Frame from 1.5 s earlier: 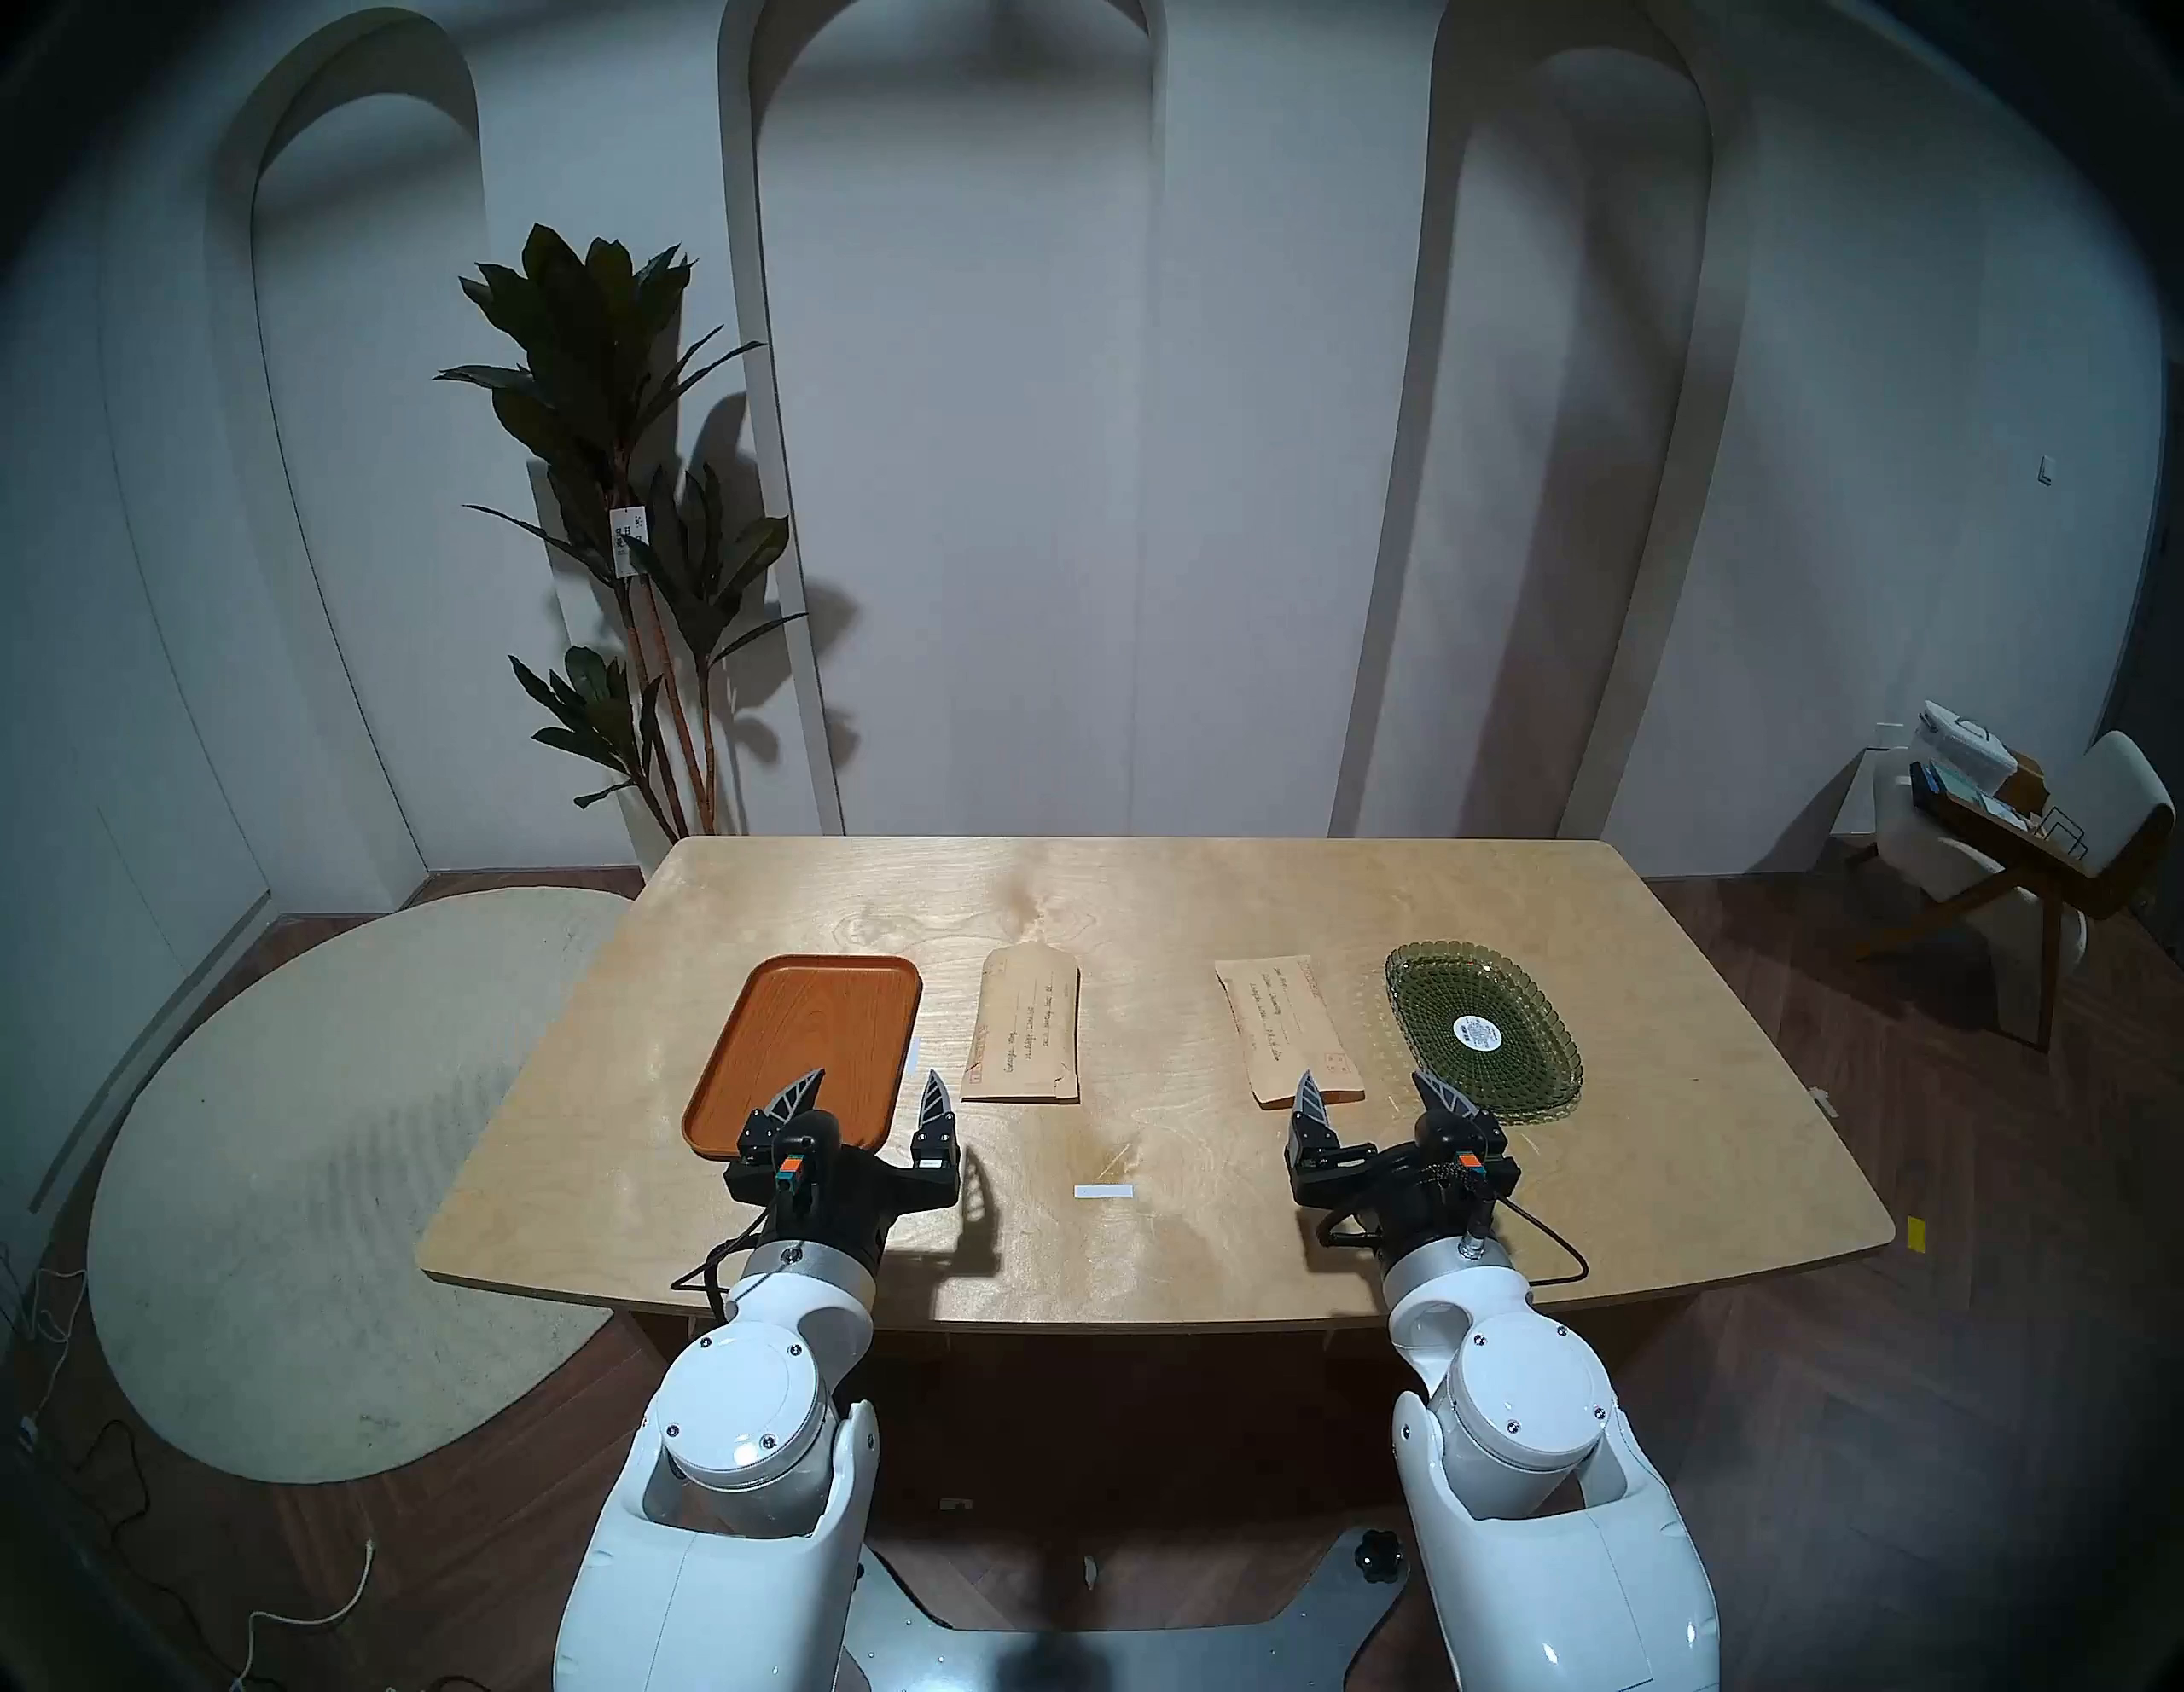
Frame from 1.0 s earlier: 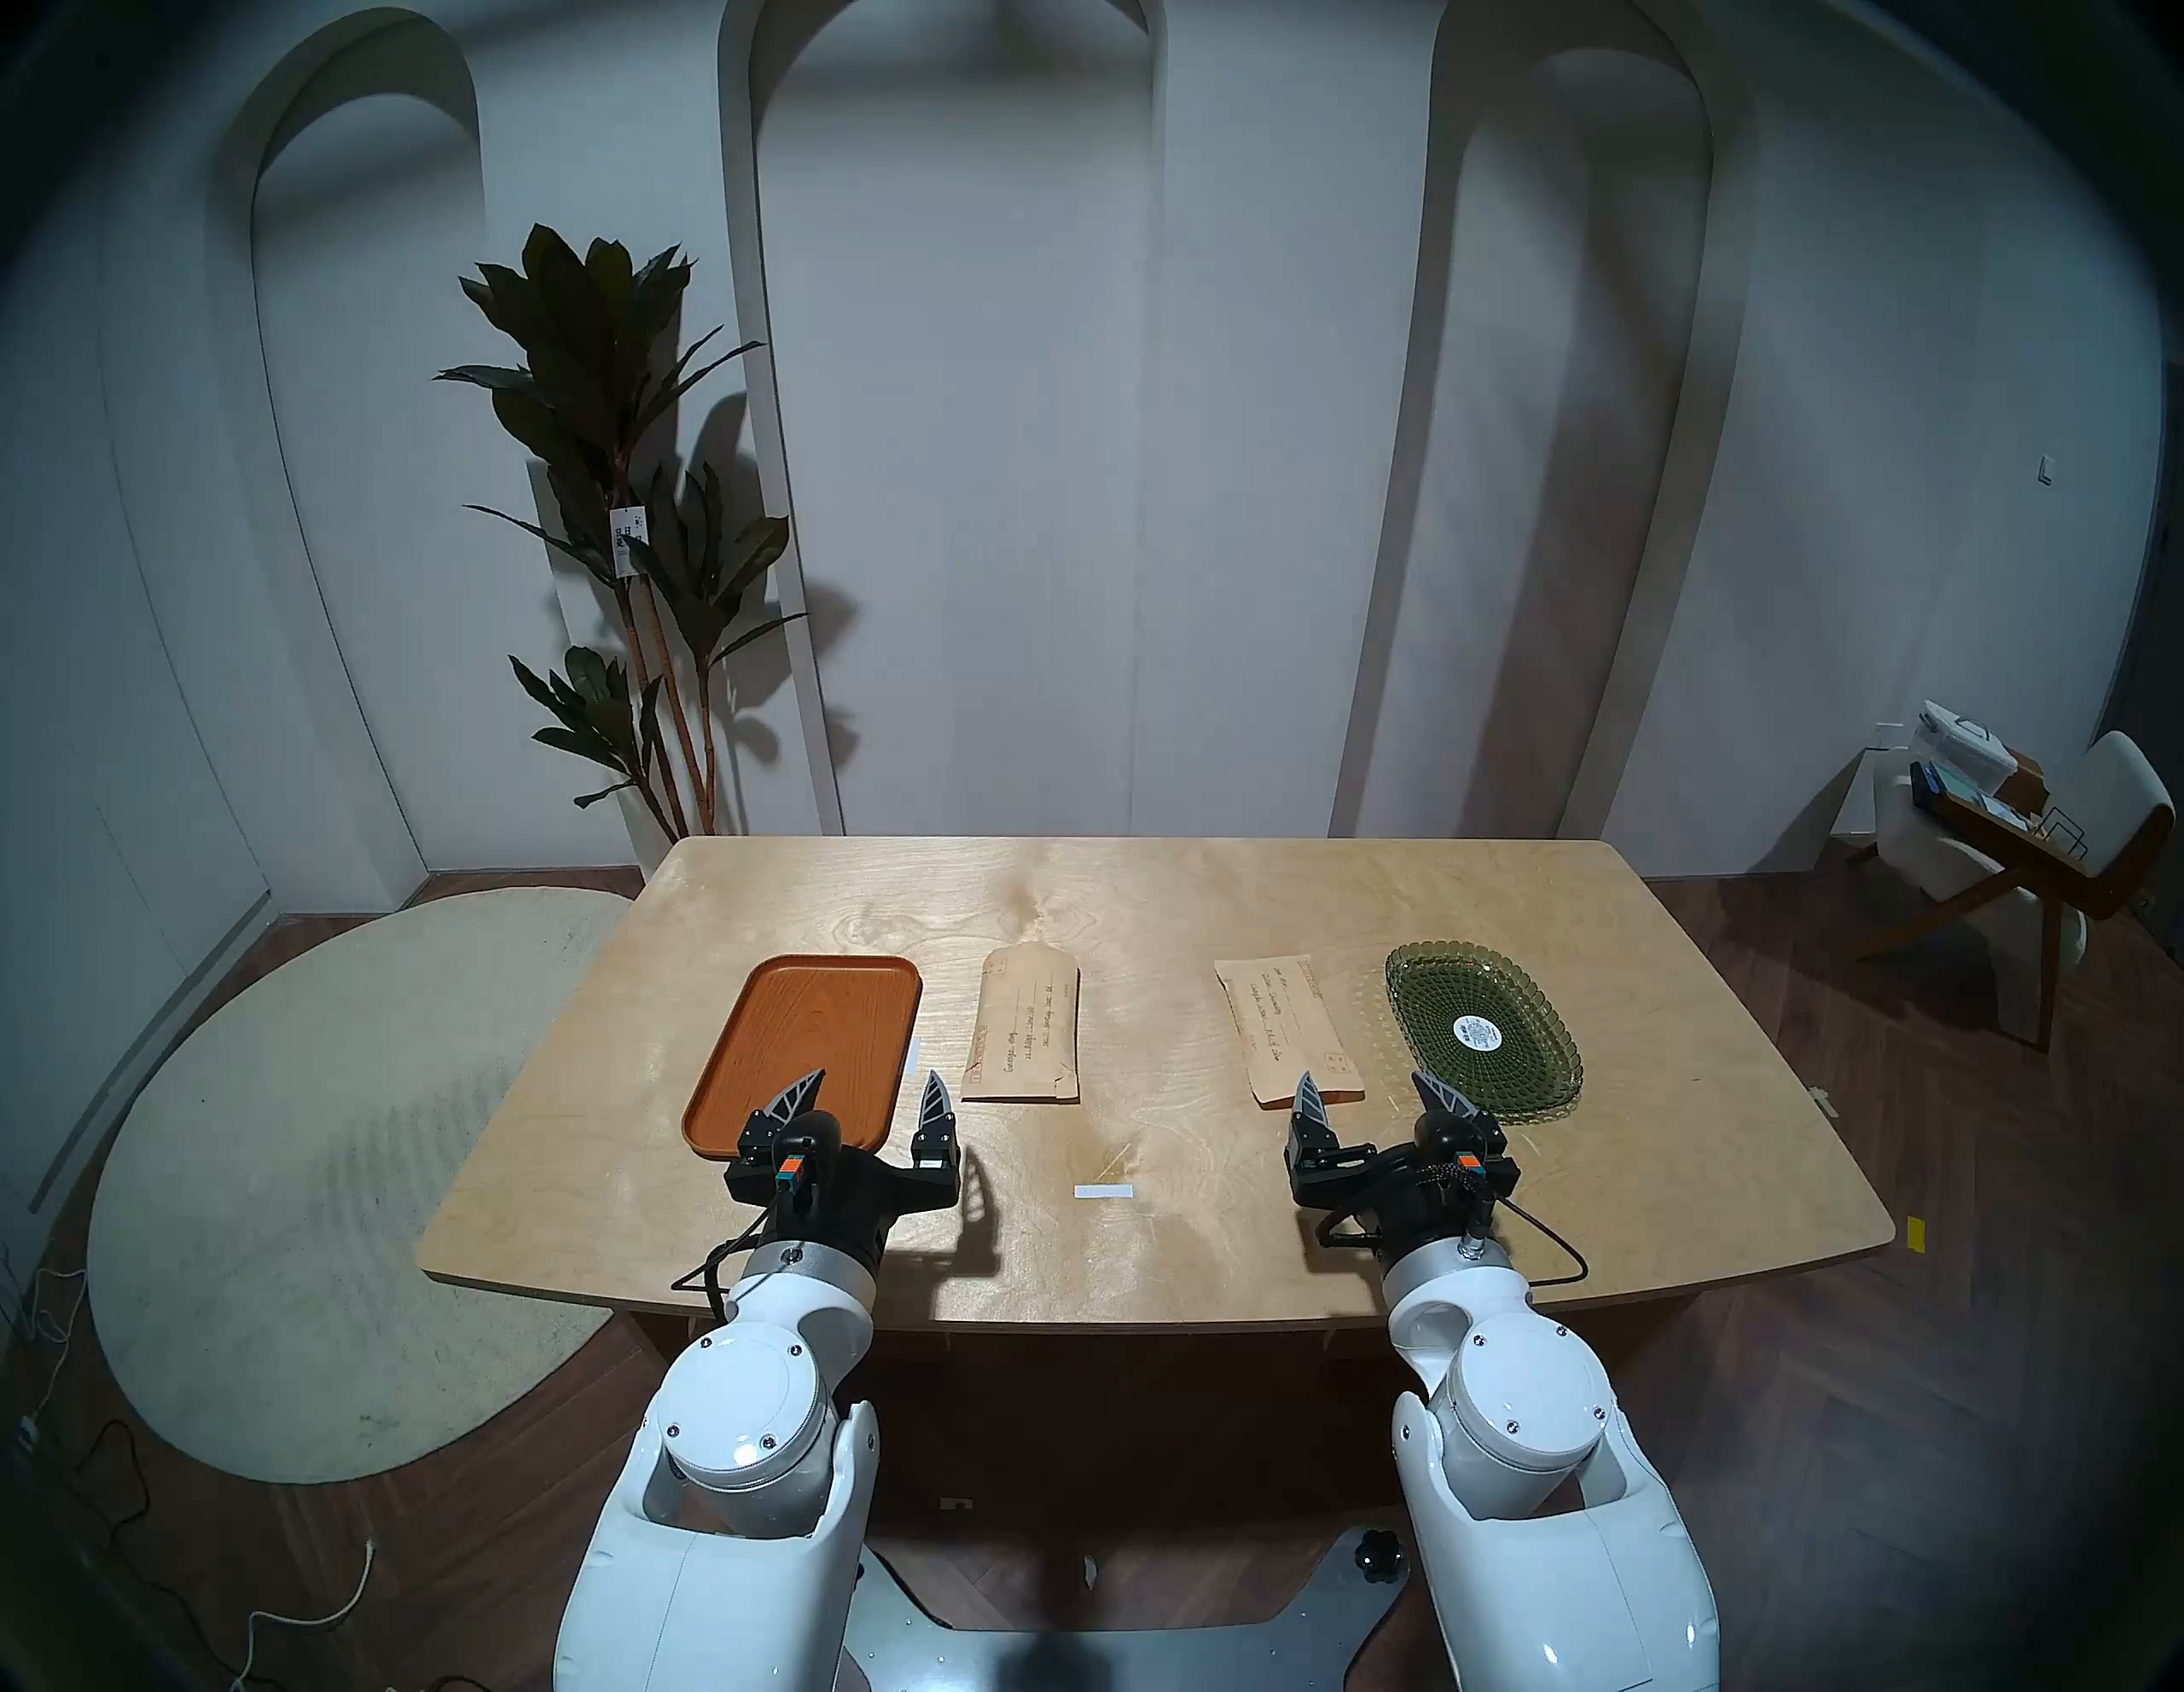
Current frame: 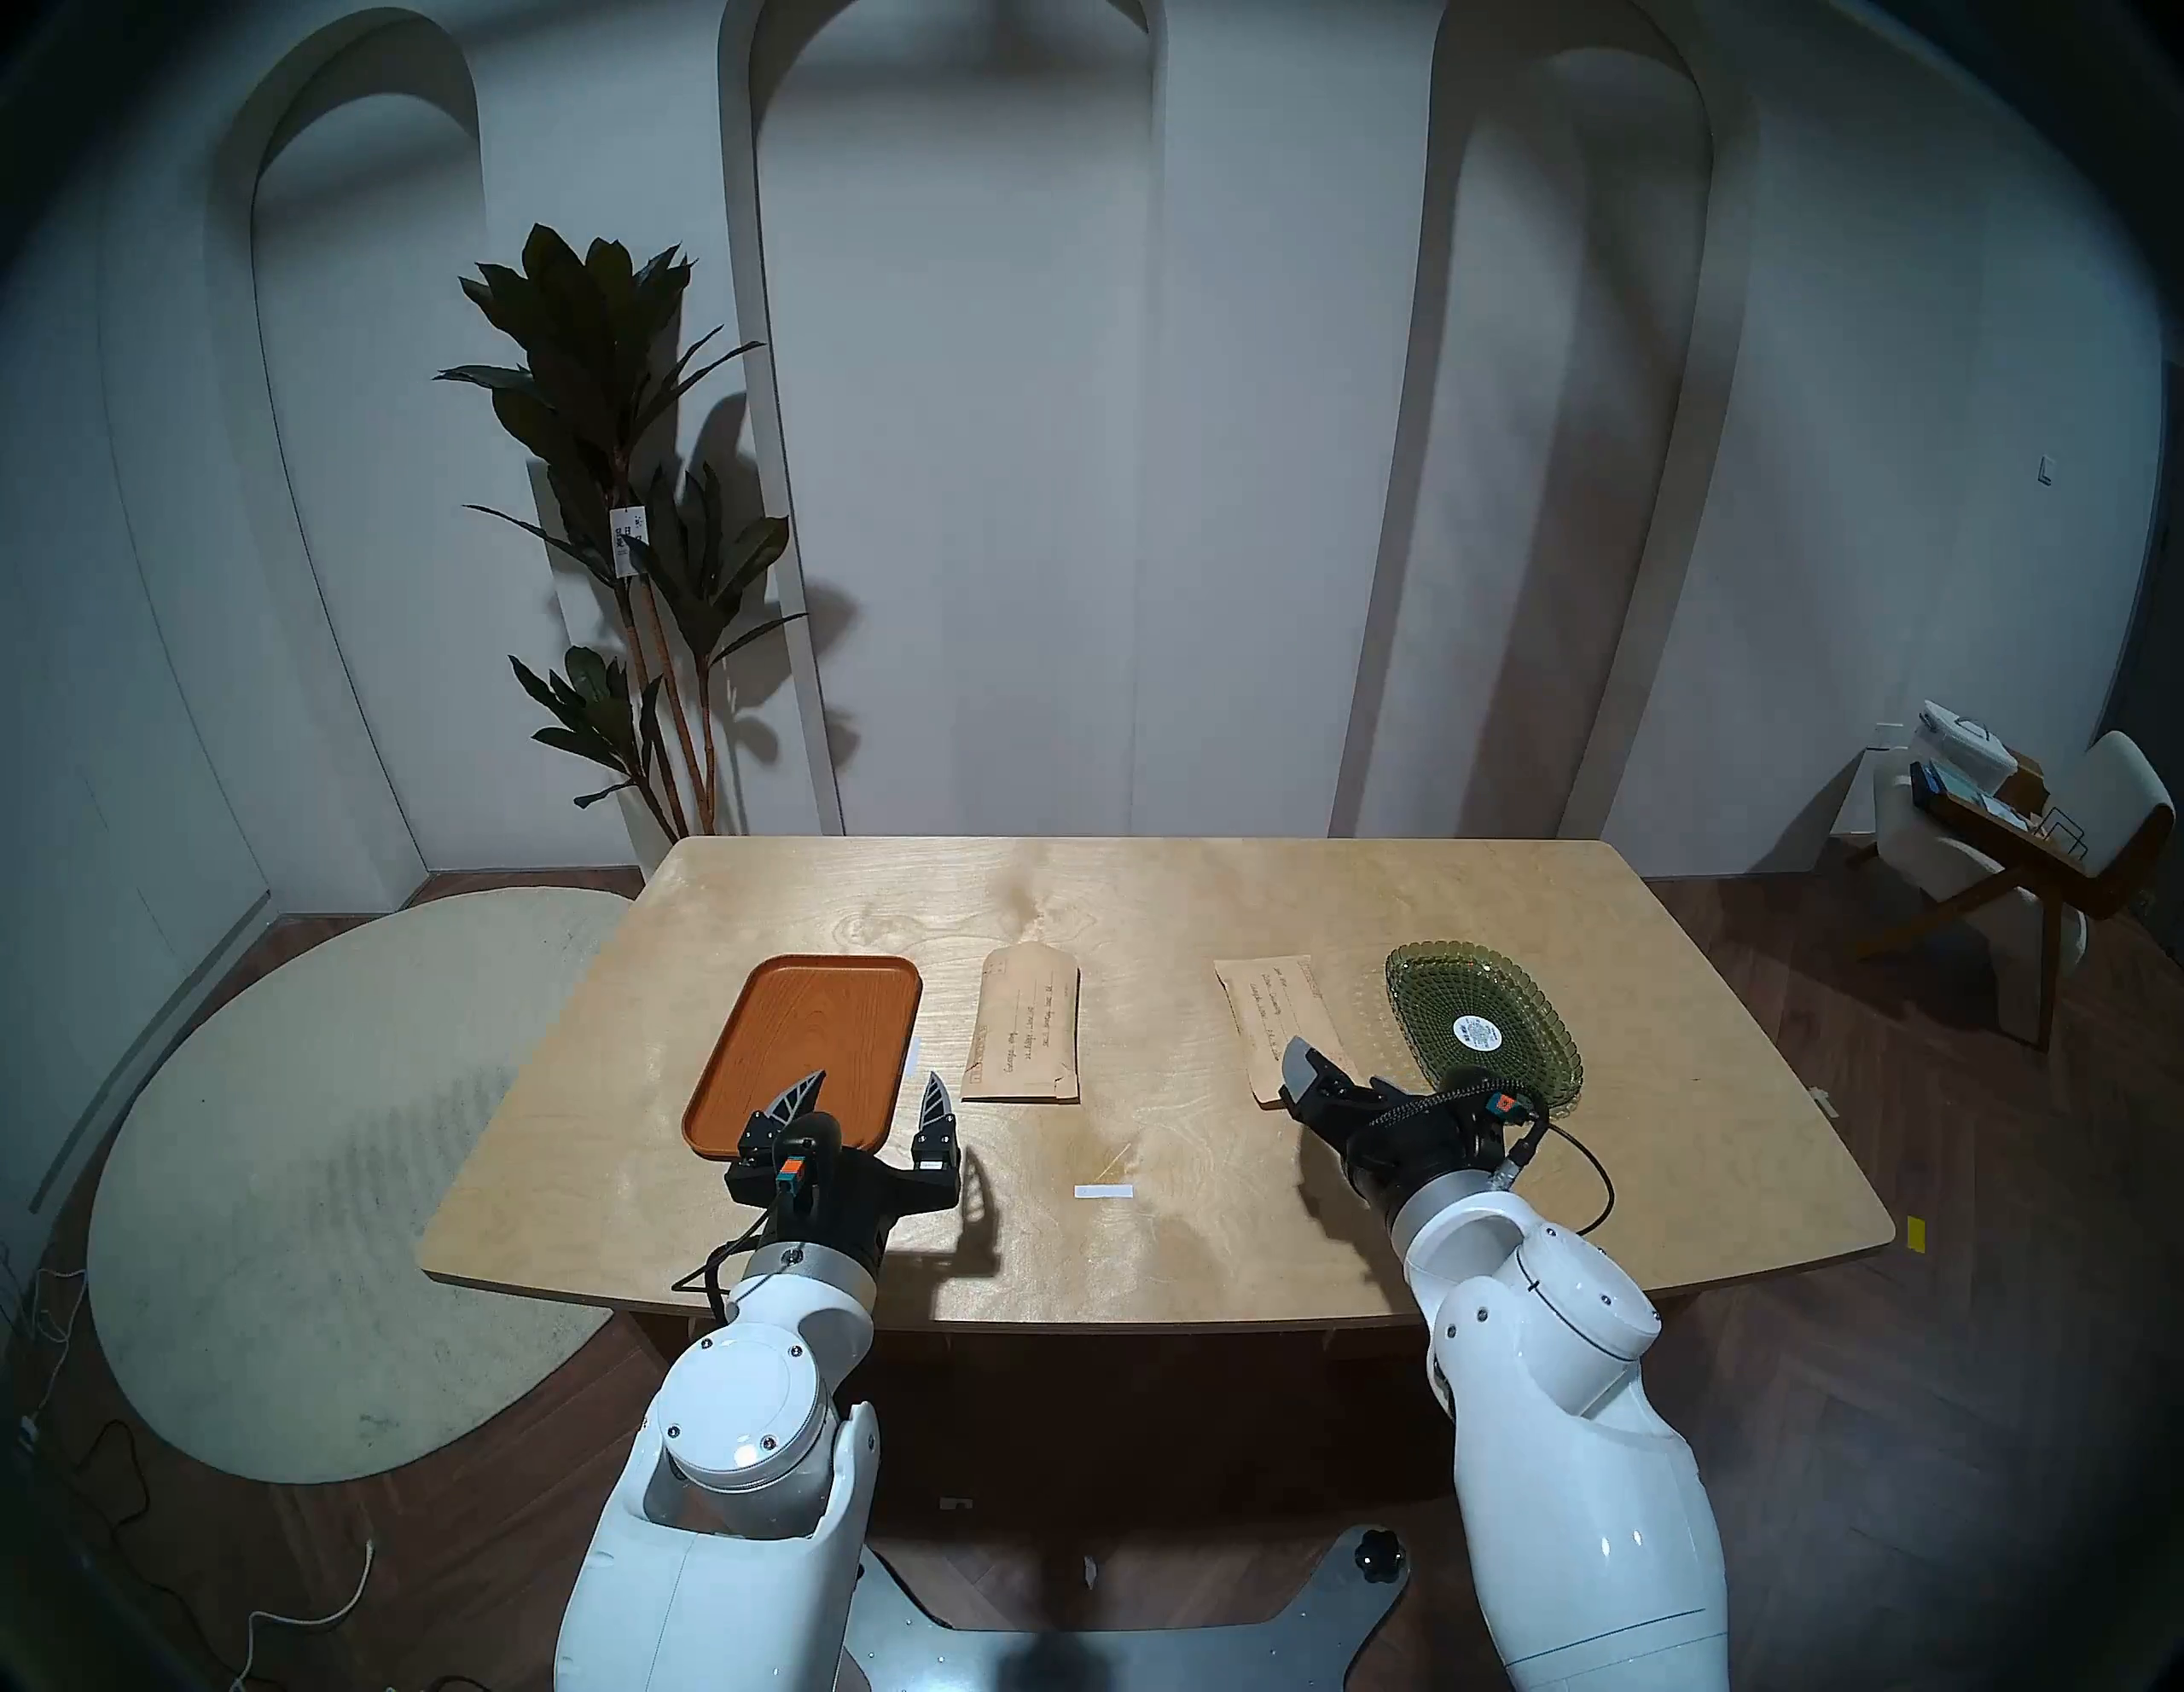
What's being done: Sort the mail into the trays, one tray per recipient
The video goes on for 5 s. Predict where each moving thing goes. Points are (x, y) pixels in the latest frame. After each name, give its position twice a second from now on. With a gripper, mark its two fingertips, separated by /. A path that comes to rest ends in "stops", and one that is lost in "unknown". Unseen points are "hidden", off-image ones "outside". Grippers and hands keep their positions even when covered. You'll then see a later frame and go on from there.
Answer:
brown paper envelope: (1287, 1030) (1287, 1030) (1287, 1030) (1287, 1030) (1287, 1030) (1283, 1028) (1276, 1024) (1265, 1014) (1259, 980) (1321, 922) (1371, 898)
robot's right gripper: (1358, 1074)/(1283, 1038) (1339, 1089)/(1282, 1032) (1313, 1103)/(1261, 1041) (1334, 1108)/(1286, 1042) (1341, 1110)/(1297, 1043) (1337, 1084)/(1297, 1020) (1328, 1075)/(1289, 1011) (1305, 1063)/(1304, 1061) (1282, 994)/(1280, 992) (1310, 876)/(1308, 874) (1371, 847)/(1369, 845)

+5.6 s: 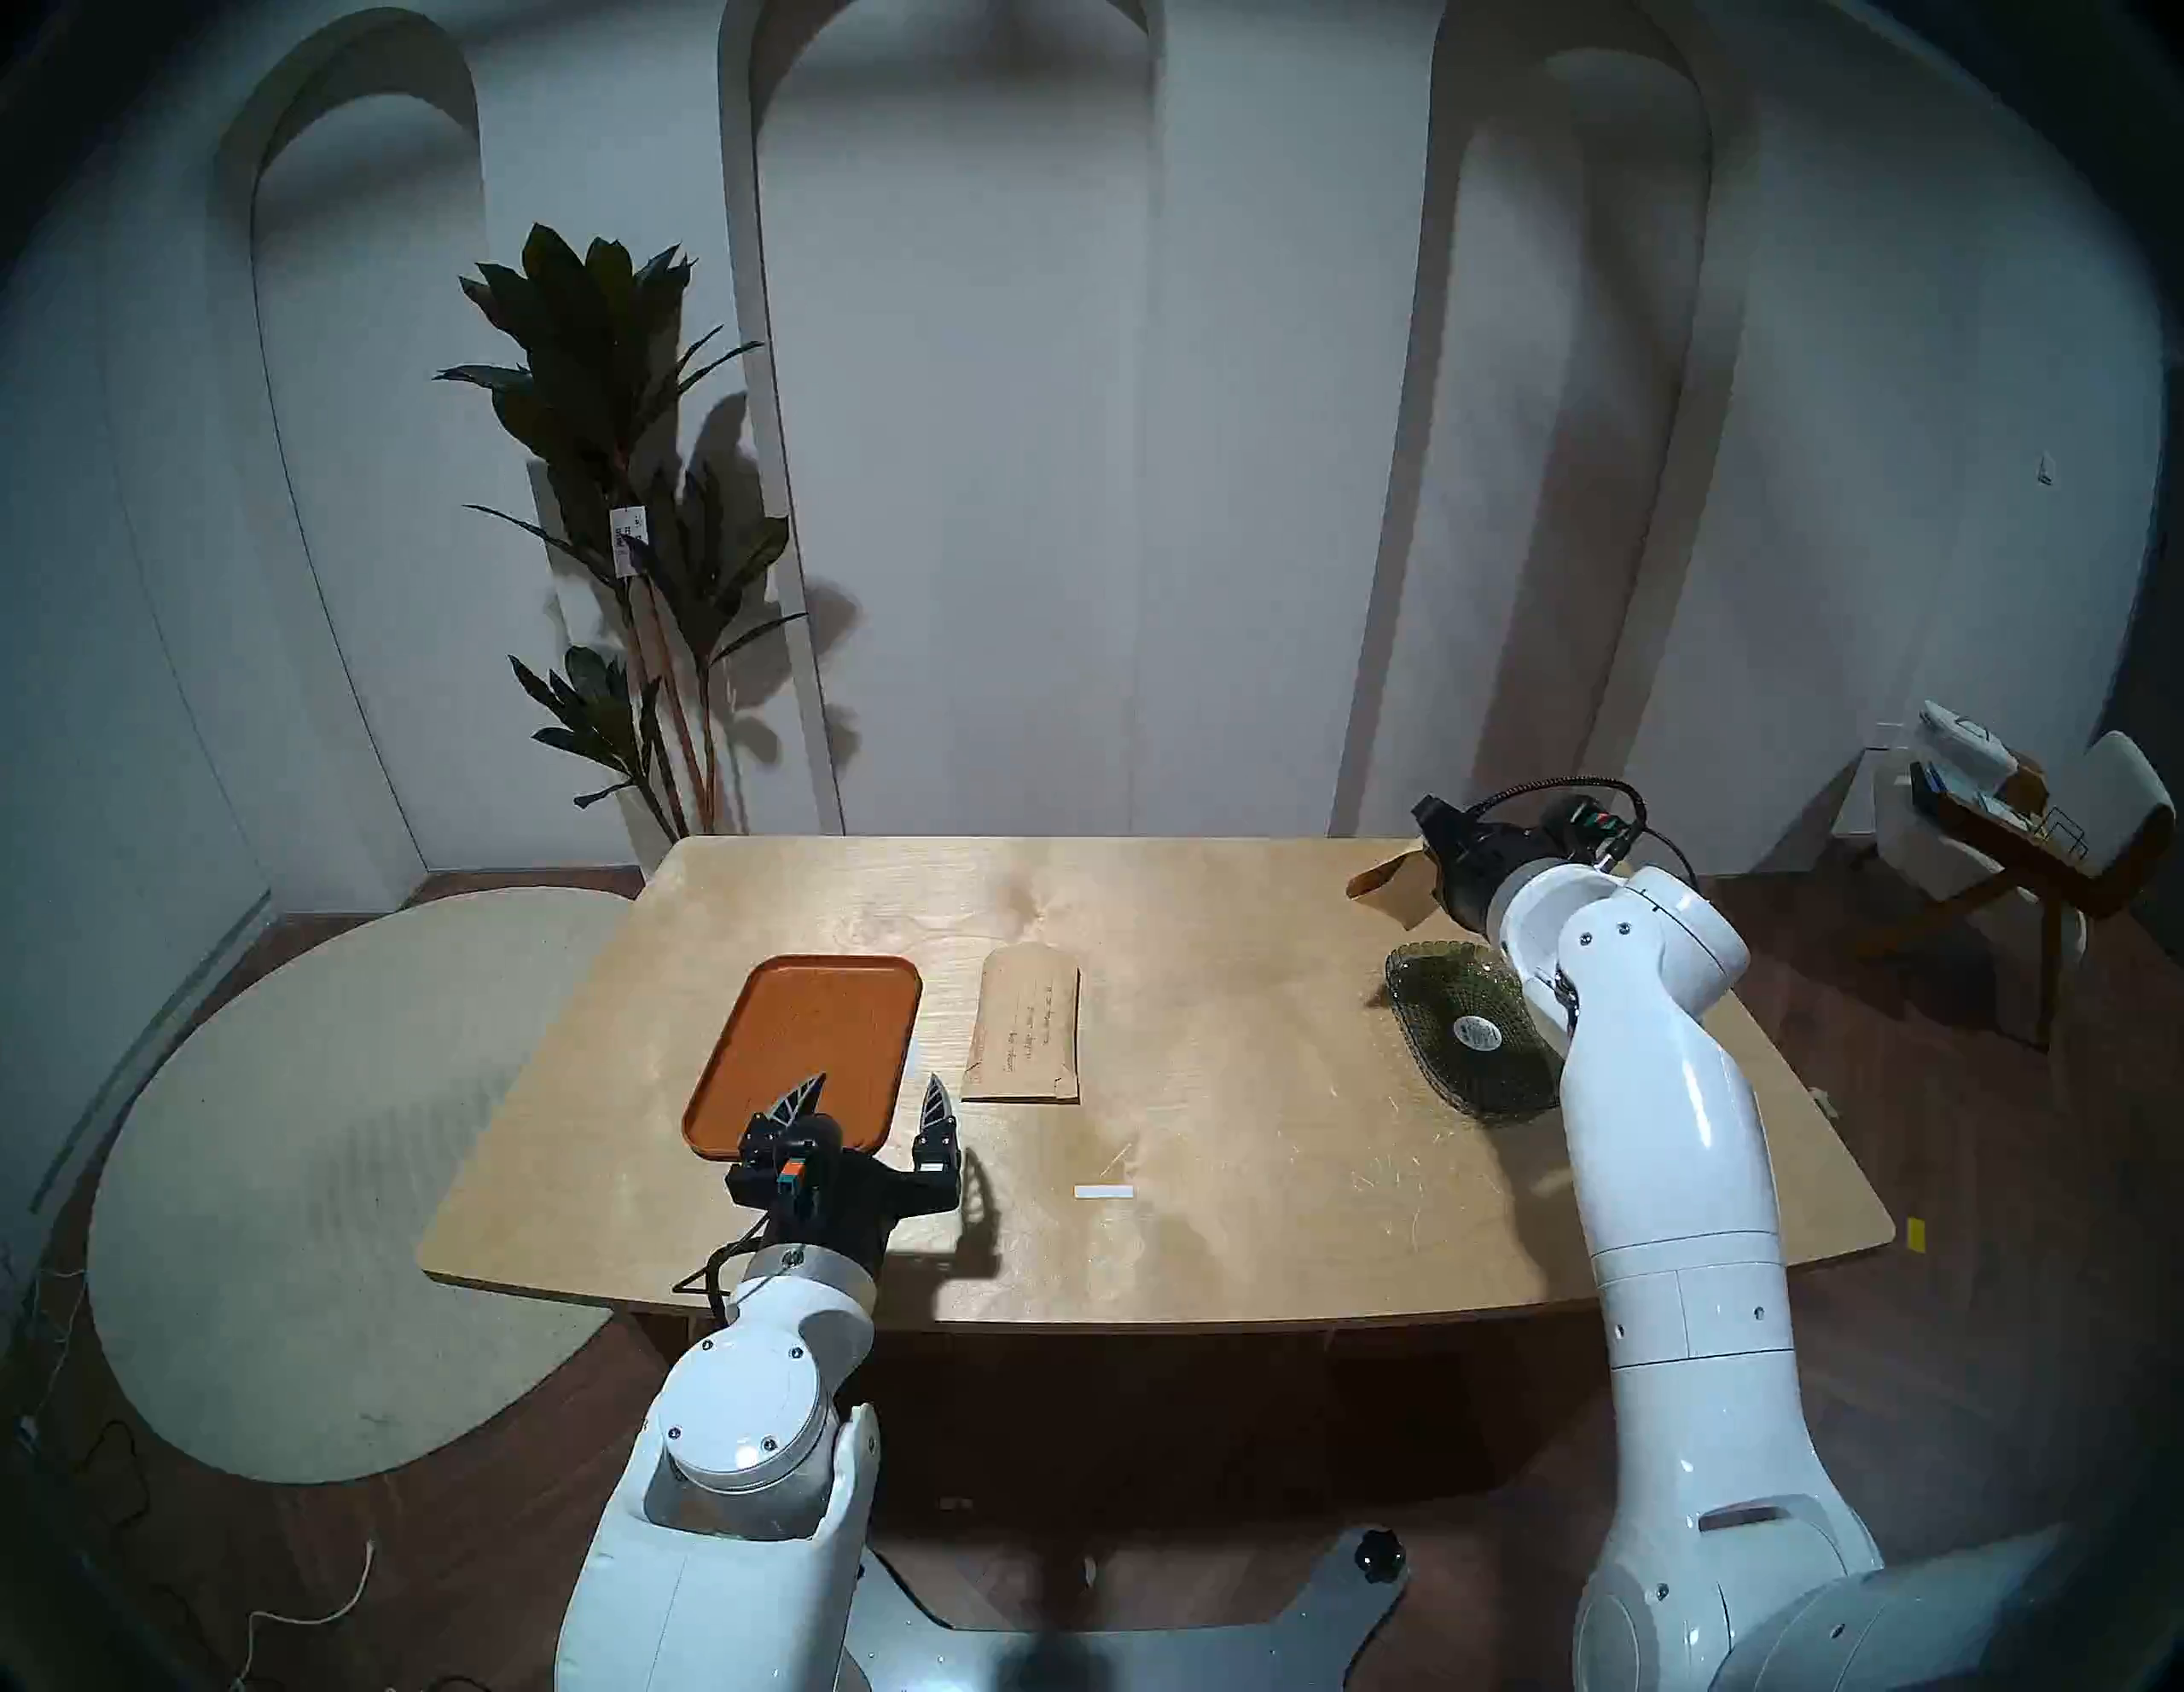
brown paper envelope: (1409, 884) (1416, 915) (1422, 944) (1409, 933) (1390, 918) (1396, 935) (1396, 945) (1387, 934) (1412, 950) (1437, 966) (1465, 976)
robot's right gripper: (1412, 831)/(1410, 829) (1433, 875)/(1431, 873) (1415, 891)/(1413, 889) (1402, 888)/(1400, 886) (1381, 855)/(1379, 854) (1384, 884)/(1382, 883) (1381, 900)/(1379, 899) (1355, 871)/(1353, 869) (1368, 878)/(1366, 876) (1400, 925)/(1399, 923) (1432, 949)/(1430, 947)

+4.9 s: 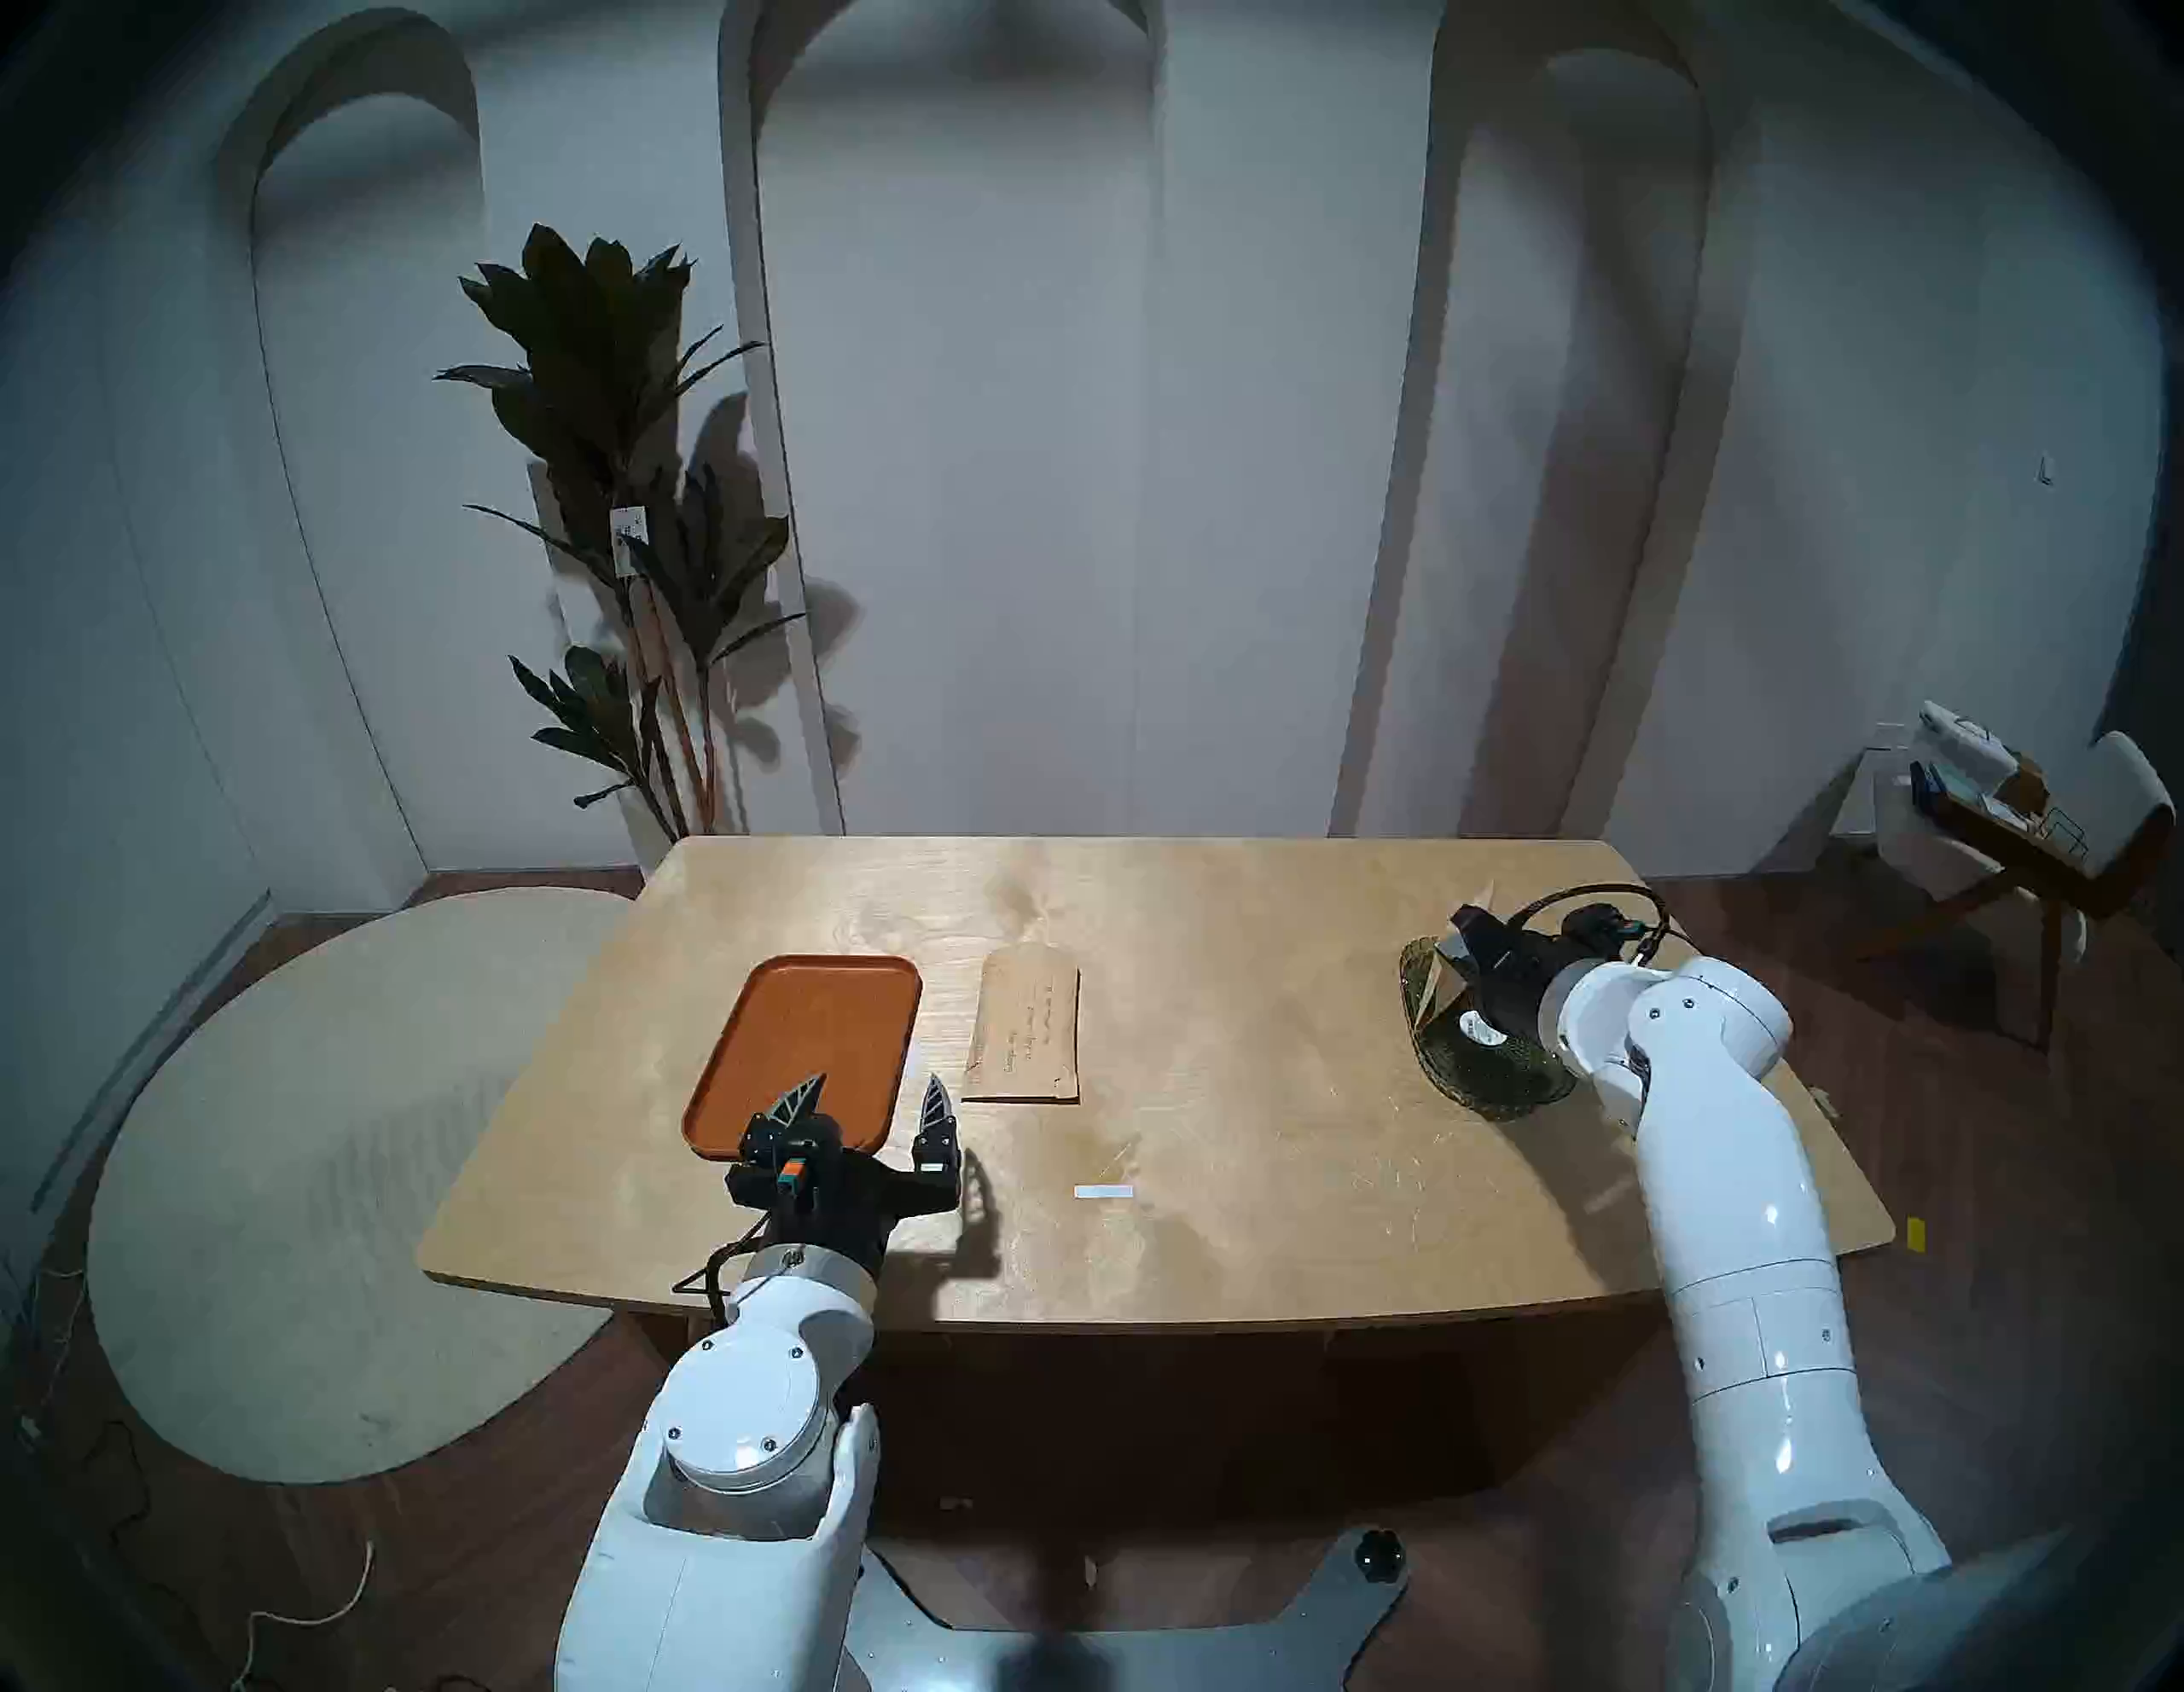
brown paper envelope: (1457, 979) (1495, 965) (1543, 938) (1594, 890) (1604, 914) (1546, 942) (1586, 910) (1613, 911) (1621, 916) (1596, 890) (1566, 869)
robot's right gripper: (1425, 943)/(1424, 942) (1464, 980)/(1463, 977) (1537, 890)/(1535, 888) (1582, 828)/(1580, 827) (1598, 840)/(1595, 841) (1591, 883)/(1588, 885) (1639, 843)/(1636, 845) (1660, 844)/(1658, 846) (1669, 864)/(1668, 867) (1641, 823)/(1639, 825) (1594, 808)/(1592, 811)

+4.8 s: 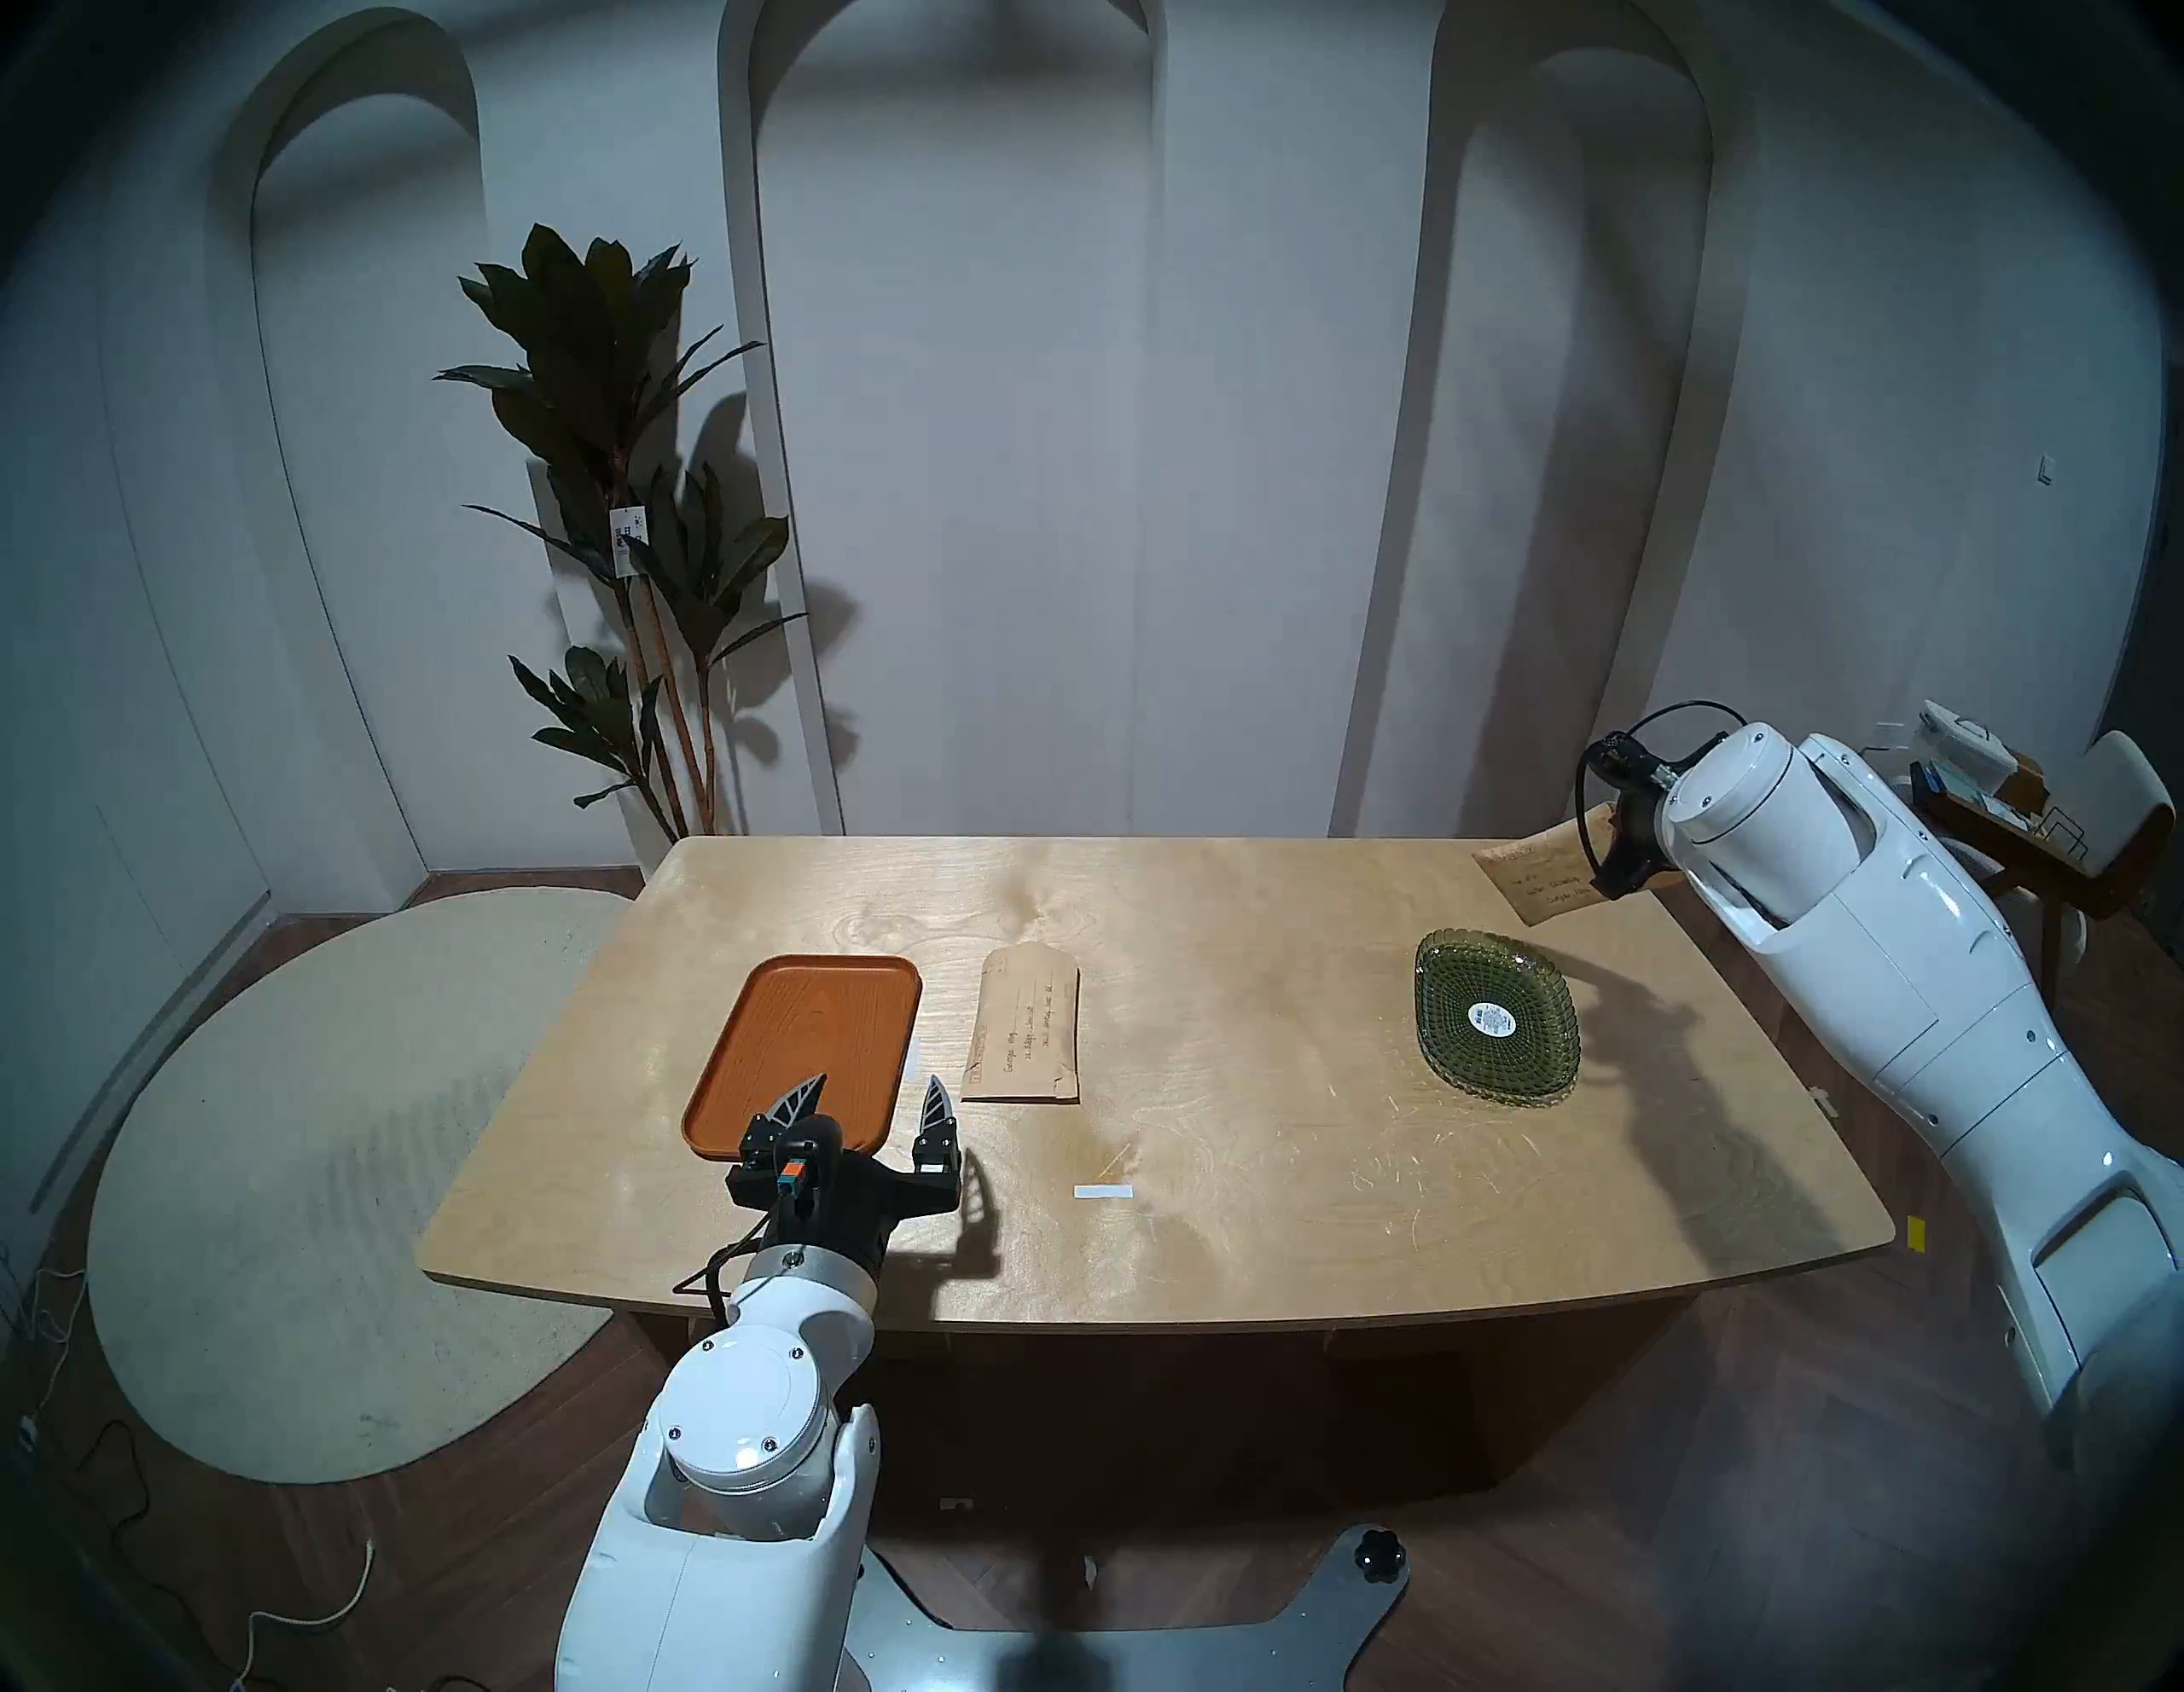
brown paper envelope: (1573, 863) (1556, 877) (1553, 890) (1549, 904) (1556, 914) (1560, 901) (1558, 911) (1557, 922) (1545, 935) (1527, 950) (1514, 980)
robot's right gripper: (1608, 806)/(1606, 808) (1588, 814)/(1586, 817) (1587, 820)/(1585, 823) (1582, 842)/(1580, 844) (1583, 861)/(1581, 863) (1592, 846)/(1590, 848) (1594, 878)/(1592, 880) (1615, 852)/(1613, 854) (1570, 910)/(1568, 913) (1551, 942)/(1549, 944) (1530, 977)/(1529, 980)

